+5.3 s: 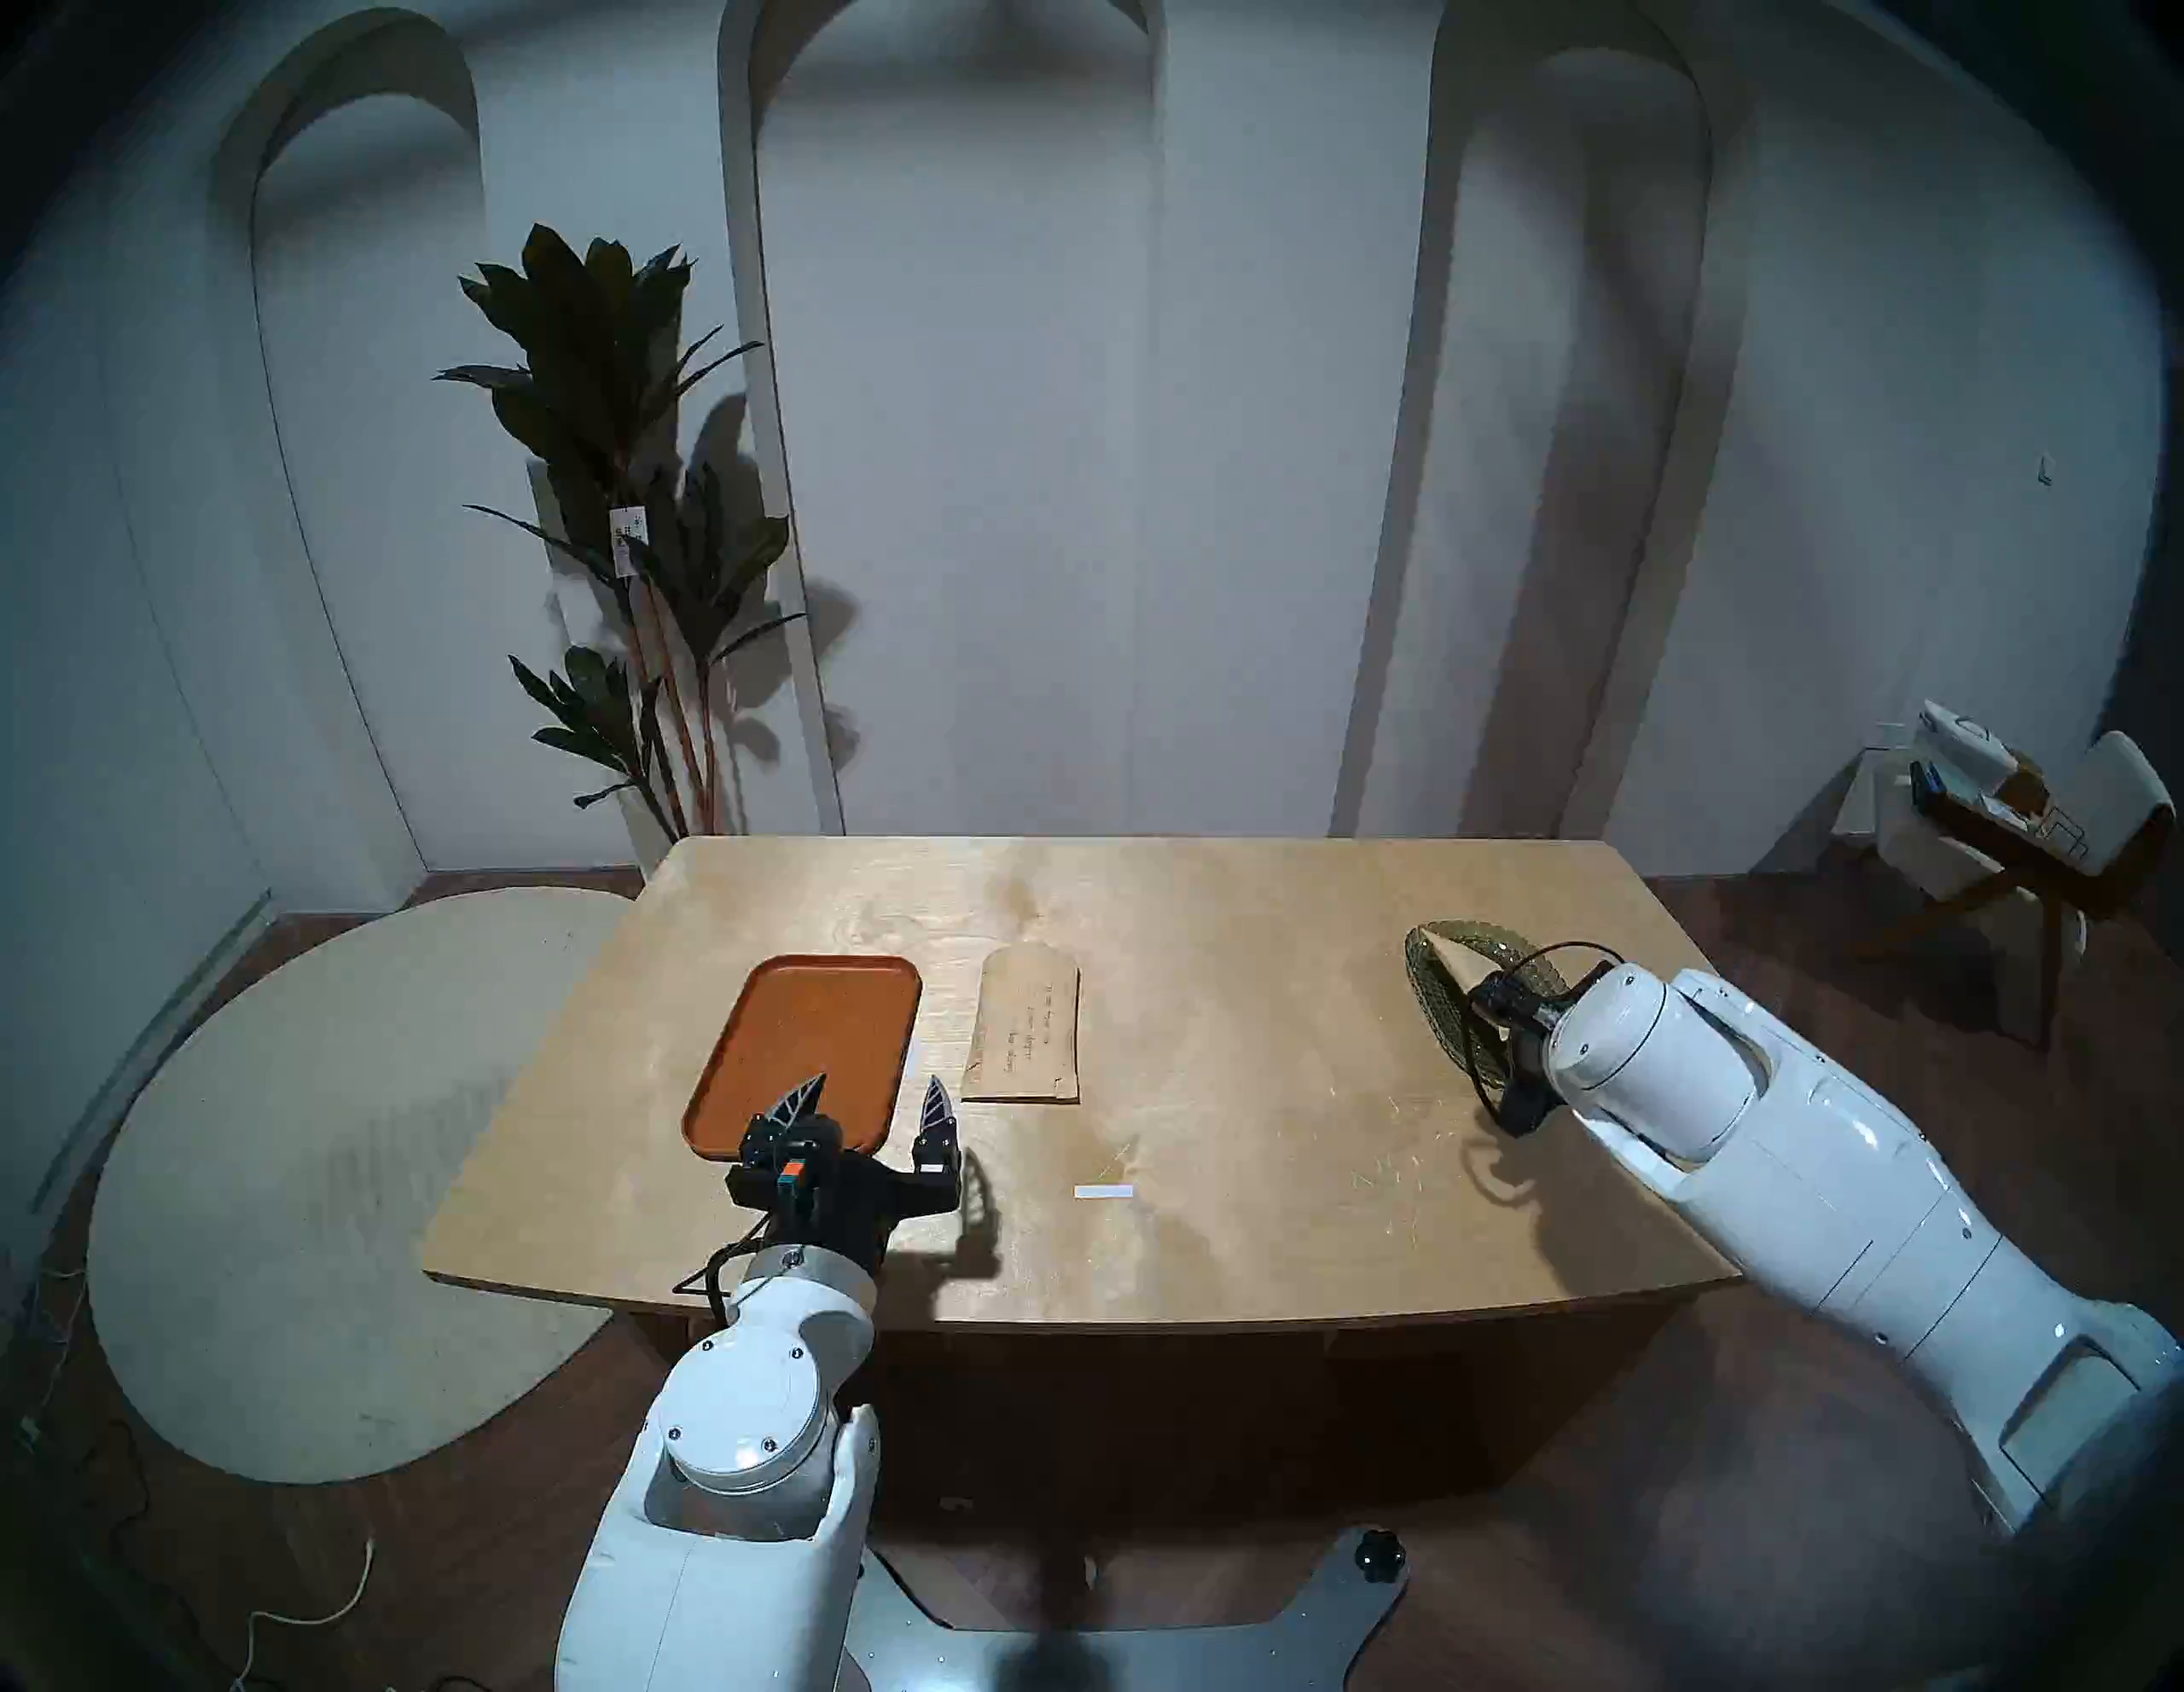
robot's right gripper: (1506, 1034)/(1505, 1037) (1492, 1012)/(1455, 1058) (1371, 904)/(1296, 964) (1496, 821)/(1400, 850) (1630, 796)/(1532, 815) (1732, 760)/(1633, 778) (1770, 749)/(1671, 763) (1800, 727)/(1700, 740) (1806, 714)/(1706, 727) stops

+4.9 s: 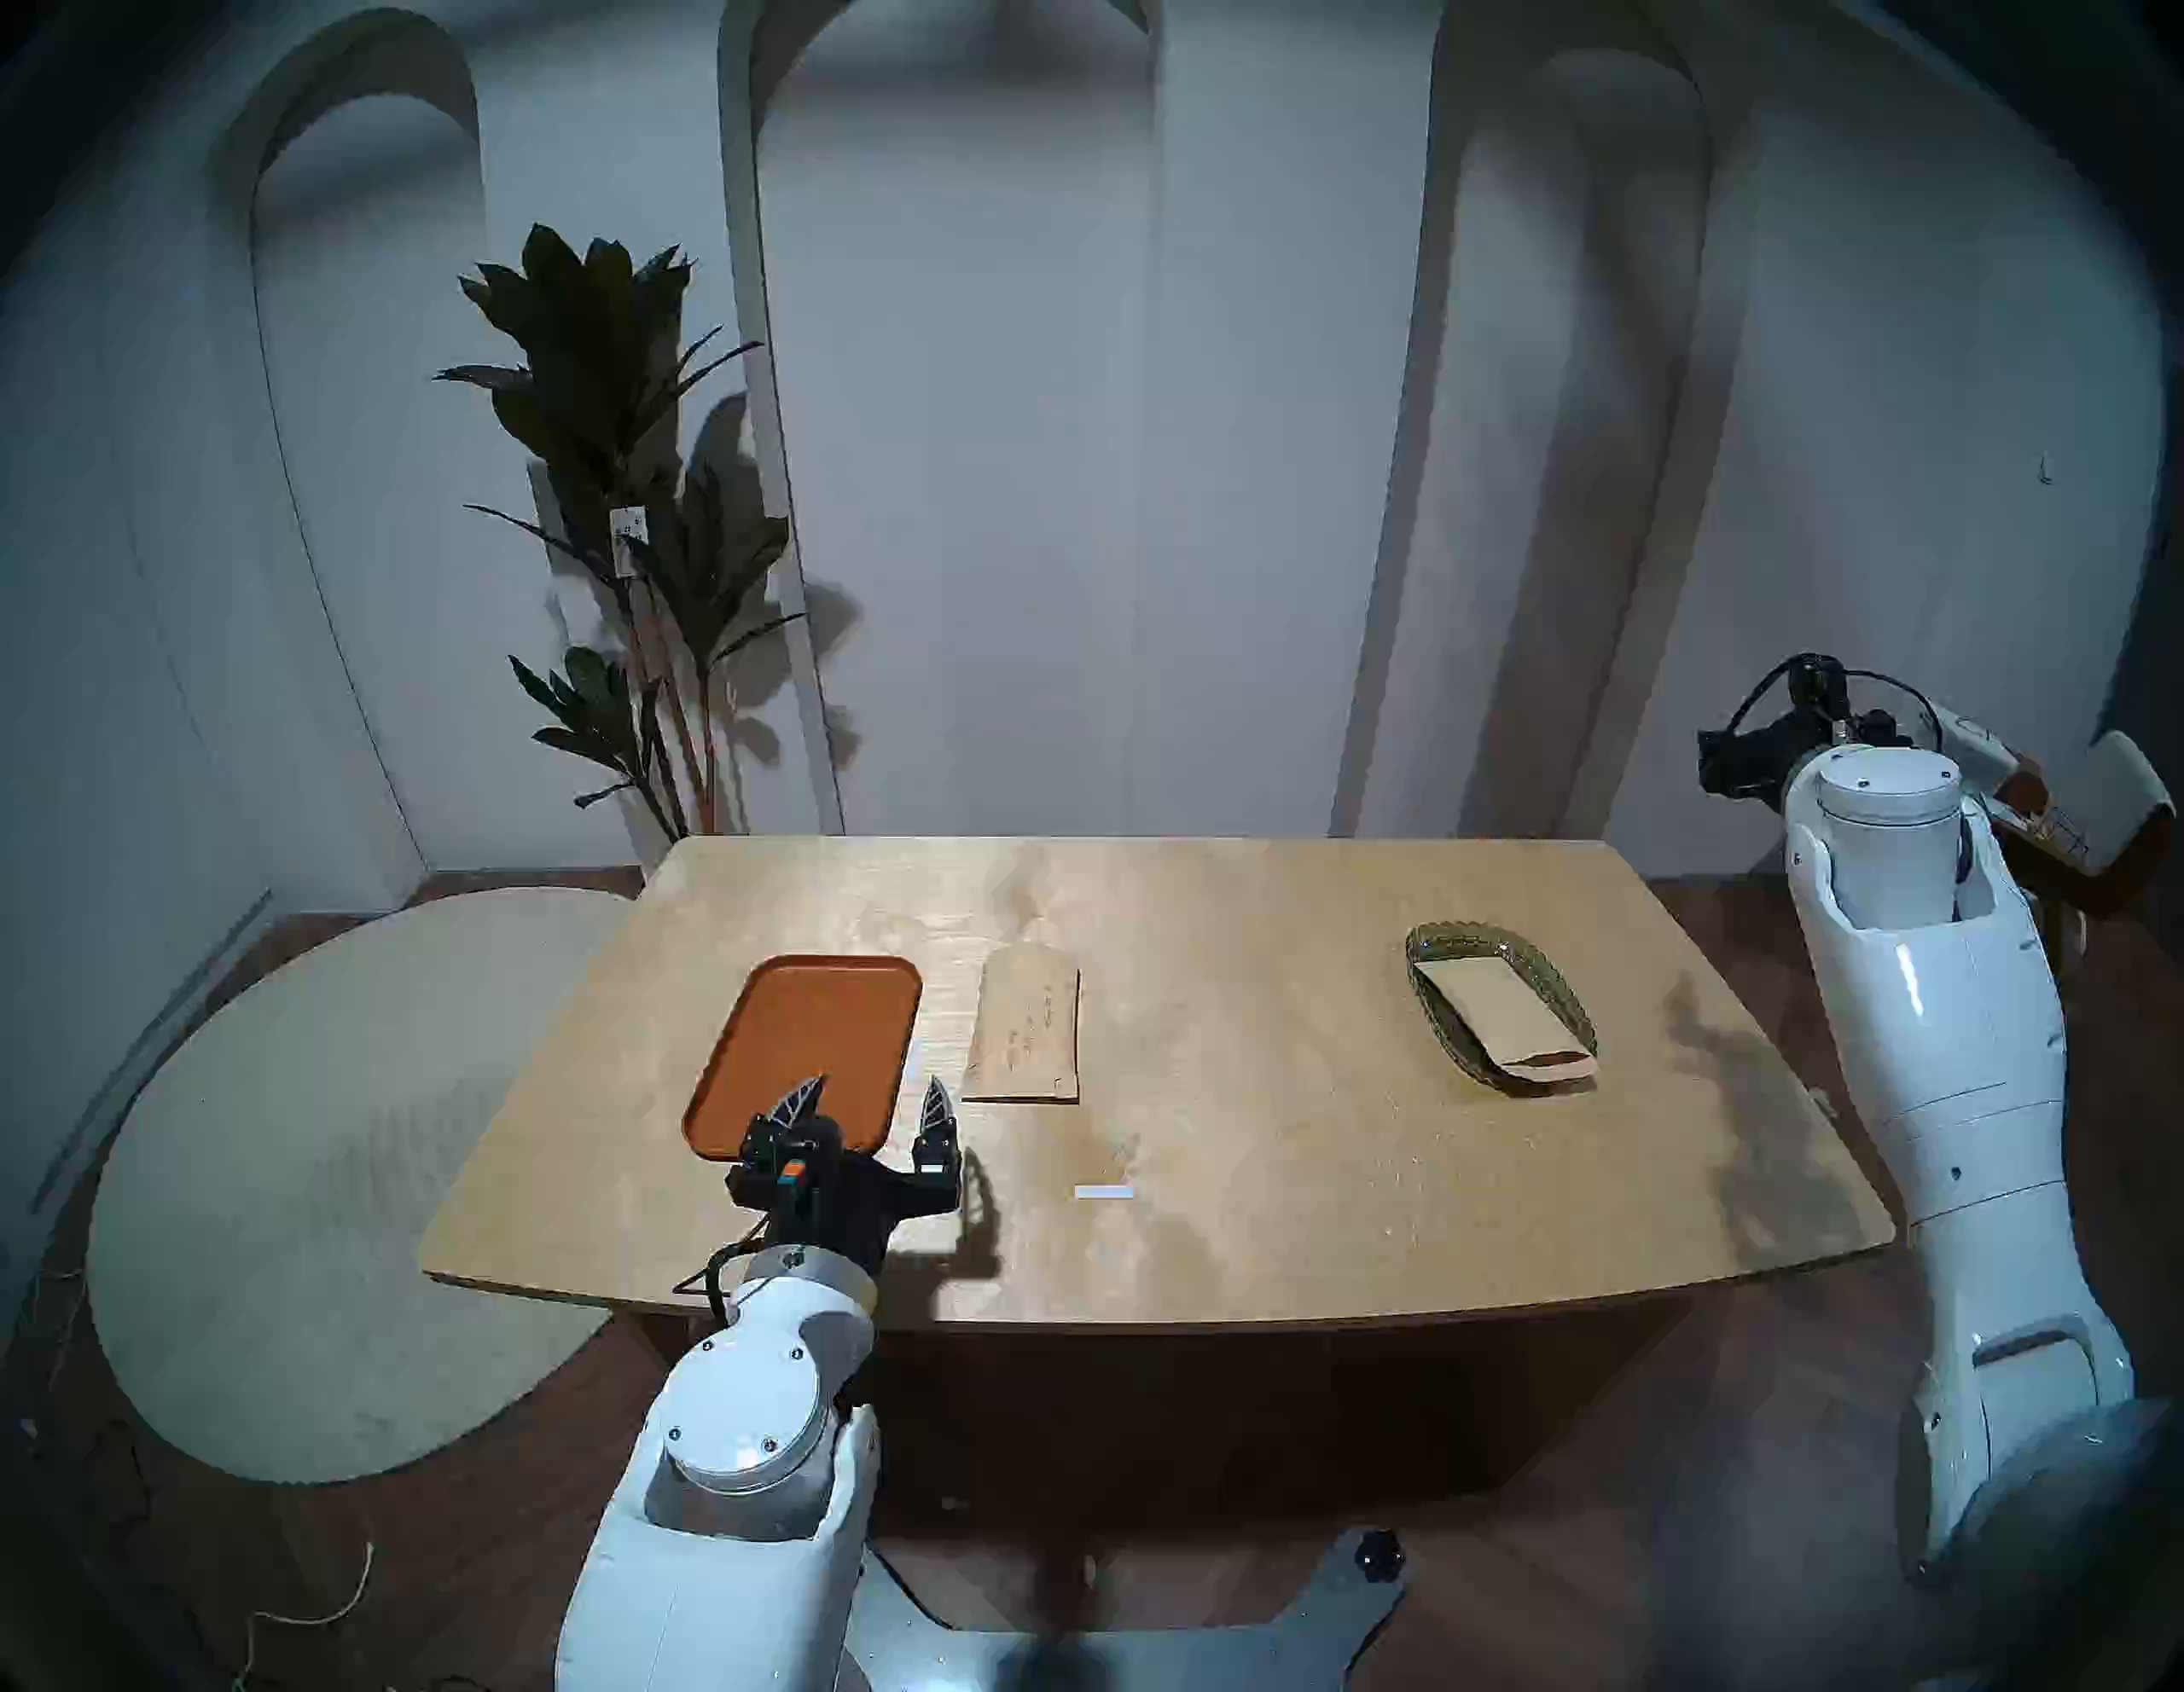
robot's left gripper: (816, 1084)/(922, 1084) (813, 1045)/(920, 1060) (871, 952)/(965, 1008) (963, 1021)/(1013, 1101) (992, 1012)/(1003, 1100) (1027, 971)/(1038, 1072) (1009, 987)/(1036, 1088) (1028, 1024)/(1057, 1122) (1028, 1074)/(1056, 1168) (1035, 1048)/(1062, 1138) (1067, 1040)/(1079, 1127)

